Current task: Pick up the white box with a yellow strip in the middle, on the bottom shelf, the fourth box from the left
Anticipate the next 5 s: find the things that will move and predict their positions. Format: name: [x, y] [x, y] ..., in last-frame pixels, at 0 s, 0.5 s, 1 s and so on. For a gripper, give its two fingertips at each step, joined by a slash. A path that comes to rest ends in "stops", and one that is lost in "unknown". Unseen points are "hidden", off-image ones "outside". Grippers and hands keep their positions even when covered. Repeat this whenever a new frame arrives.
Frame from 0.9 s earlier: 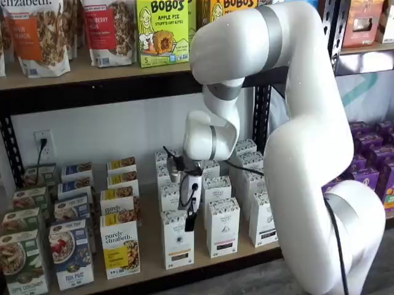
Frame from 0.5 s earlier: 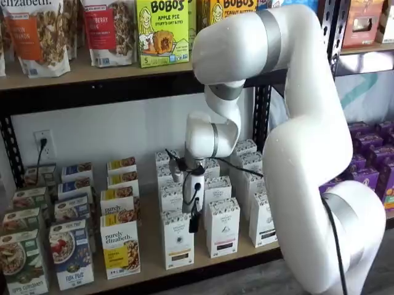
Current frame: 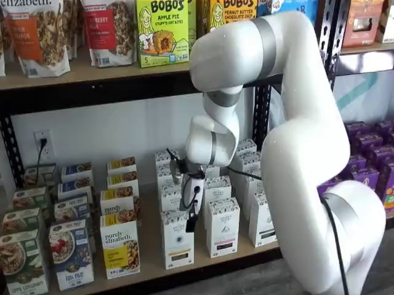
white box with yellow strip: [178, 240] [178, 240] [178, 240] [178, 240] [178, 240] [178, 240] [178, 240] [179, 240] [179, 240] [180, 241] [187, 244]
gripper: [190, 229]/[184, 210] [188, 225]/[183, 207] [185, 223]/[180, 205] [182, 223]/[177, 205] [182, 227]/[177, 210] [181, 231]/[176, 213] [181, 231]/[177, 217] [181, 231]/[177, 217] [180, 229]/[177, 219] [183, 229]/[180, 219] [188, 232]/[184, 221]

